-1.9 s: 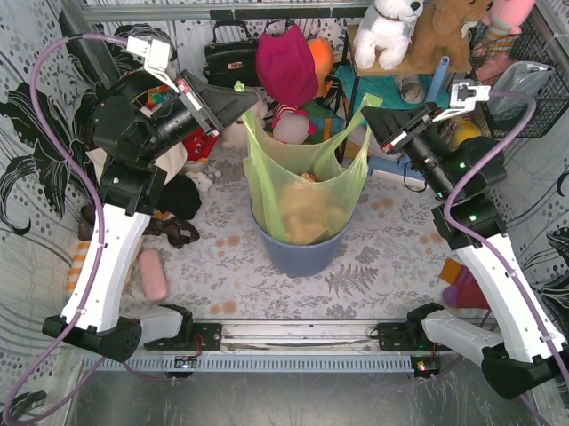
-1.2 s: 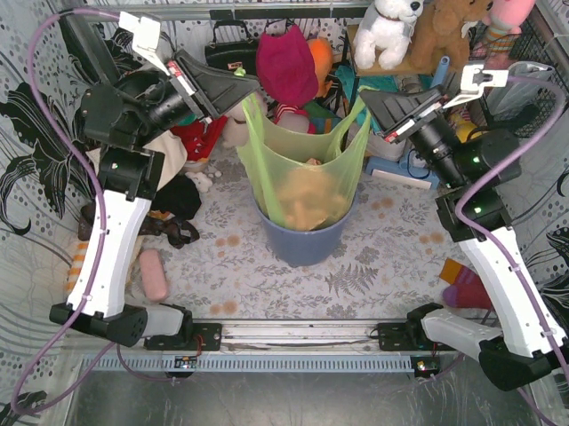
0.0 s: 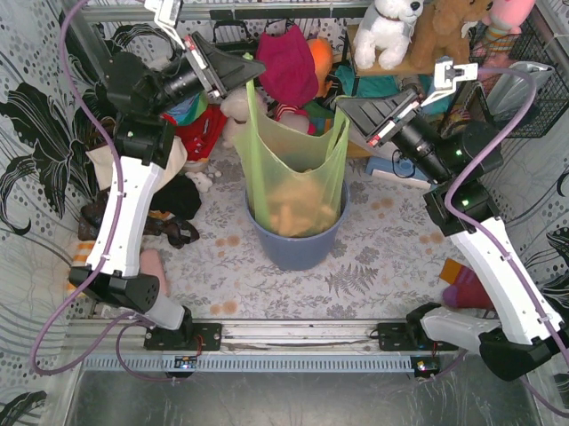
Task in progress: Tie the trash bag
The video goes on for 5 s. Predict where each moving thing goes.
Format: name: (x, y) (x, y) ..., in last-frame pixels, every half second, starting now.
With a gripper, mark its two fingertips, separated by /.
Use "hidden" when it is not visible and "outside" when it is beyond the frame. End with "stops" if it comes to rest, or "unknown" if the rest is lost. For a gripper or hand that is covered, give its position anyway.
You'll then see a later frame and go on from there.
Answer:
robot's left gripper: (258, 62)/(258, 62) (252, 81)/(252, 81) (229, 100)/(241, 105) (234, 89)/(244, 104) (340, 136)/(360, 149) (321, 140)/(345, 152) (316, 130)/(342, 144) (326, 119)/(356, 137) (319, 101)/(349, 125) (344, 98)/(359, 116) (344, 101)/(356, 115)
robot's right gripper: (340, 100)/(340, 100) (338, 92)/(338, 92) (353, 97)/(368, 96) (346, 93)/(364, 91) (349, 98)/(362, 95) (344, 101)/(351, 100) (347, 98)/(347, 98) (350, 100)/(350, 100) (351, 104)/(351, 104) stops

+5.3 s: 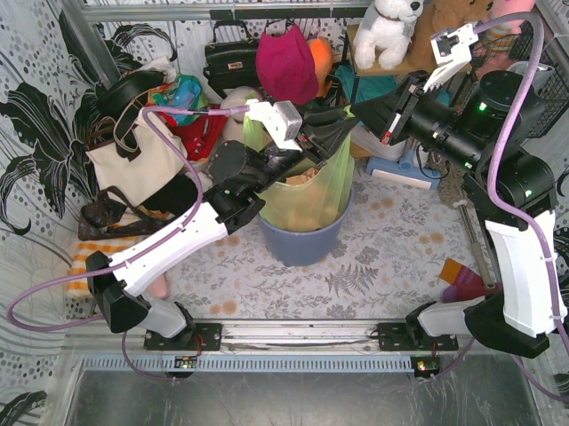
robot's left gripper: (347, 103)/(355, 113) (349, 105)/(356, 116) (349, 104)/(356, 113) (354, 108)/(354, 108) (353, 127)/(353, 127) (352, 145)/(352, 145) (352, 150)/(352, 150) stops
robot's right gripper: (353, 107)/(353, 107) (352, 106)/(352, 106) (352, 107)/(352, 107) (354, 107)/(354, 106) (322, 95)/(333, 80) (279, 98)/(283, 69) (259, 104)/(257, 77) (242, 103)/(246, 85) (254, 104)/(258, 90) (251, 106)/(258, 86) (249, 103)/(252, 95)

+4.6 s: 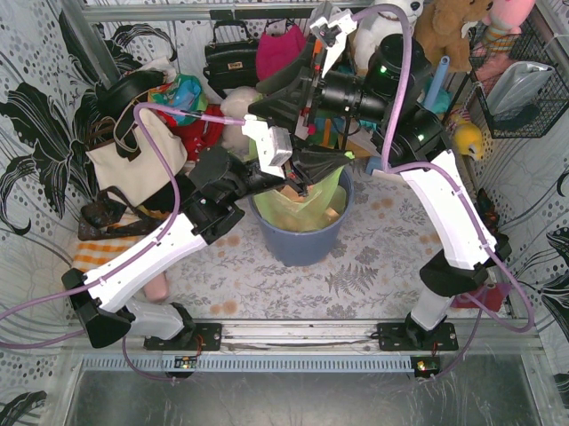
robot's left gripper: (352, 153)/(352, 153) (352, 154)/(352, 154) (347, 150)/(347, 150) (331, 145)/(331, 145) (321, 141)/(321, 141) (323, 146)/(323, 146) (331, 159)/(331, 159) (331, 149)/(331, 149) (326, 148)/(326, 148) (322, 154)/(322, 154) (333, 156)/(333, 156)
robot's right gripper: (250, 105)/(257, 87) (250, 100)/(251, 98) (252, 88)/(252, 88) (276, 86)/(276, 86) (306, 106)/(306, 106) (319, 132)/(319, 132) (269, 78)/(269, 78) (260, 87)/(260, 87) (263, 90)/(263, 90) (264, 93)/(264, 93) (281, 115)/(281, 115)

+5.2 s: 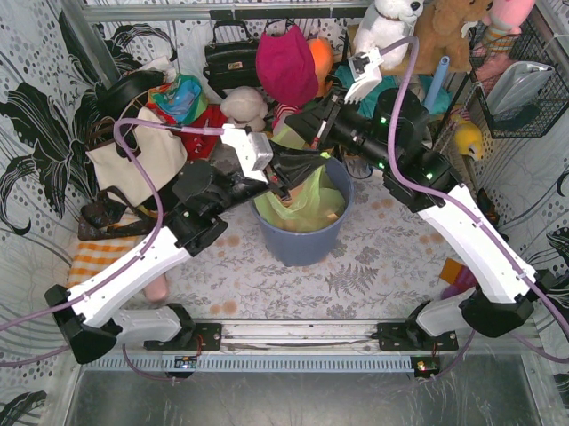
robot's left gripper: (327, 154)/(327, 154) (307, 152)/(307, 152) (331, 143)/(331, 143) (329, 141)/(329, 141) (309, 145)/(309, 145) (302, 139)/(302, 139) (306, 137)/(306, 137) (301, 136)/(301, 136) (296, 139)/(296, 139) stops
robot's right gripper: (287, 118)/(287, 118) (287, 110)/(287, 110) (233, 80)/(233, 80) (258, 89)/(258, 89) (292, 118)/(292, 118) (314, 141)/(314, 141) (290, 163)/(290, 163) (275, 172)/(275, 172) (276, 184)/(276, 184) (278, 178)/(278, 178) (279, 176)/(279, 176)

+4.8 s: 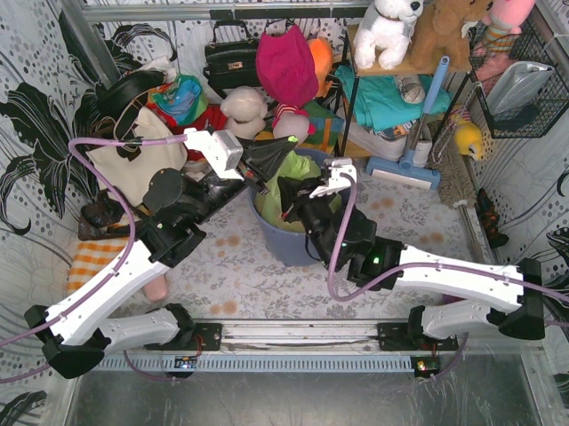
robot's left gripper: (295, 139)/(295, 139) (295, 140)/(295, 140) (297, 143)/(297, 143) (252, 117)/(279, 132) (242, 110)/(259, 122) (276, 137)/(280, 150) (273, 153)/(273, 153) (276, 180)/(276, 180) (282, 193)/(282, 193) (278, 195)/(279, 197) (248, 171)/(255, 176)
robot's right gripper: (280, 177)/(280, 177) (286, 169)/(286, 169) (301, 152)/(301, 152) (290, 148)/(290, 148) (297, 147)/(297, 147) (297, 149)/(297, 149) (298, 155)/(298, 155) (294, 149)/(294, 149) (282, 142)/(282, 142) (261, 150)/(261, 150) (261, 151)/(261, 151)

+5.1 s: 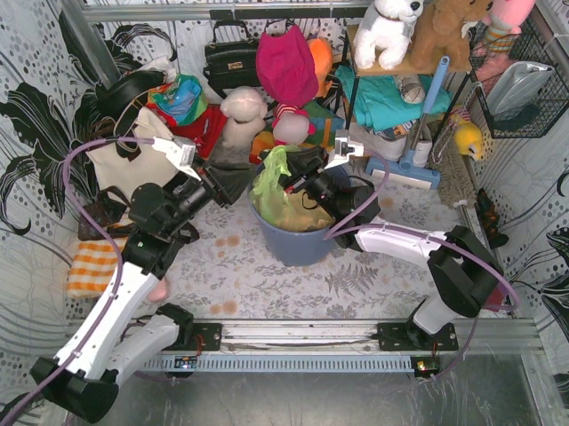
robot's left gripper: (249, 165)/(257, 171) (275, 176)/(278, 180) (263, 175)/(268, 181) (230, 159)/(232, 157) (242, 161)/(236, 150) (254, 162)/(246, 149) (261, 159)/(253, 148) (260, 153)/(256, 148) (259, 154)/(257, 152) stops

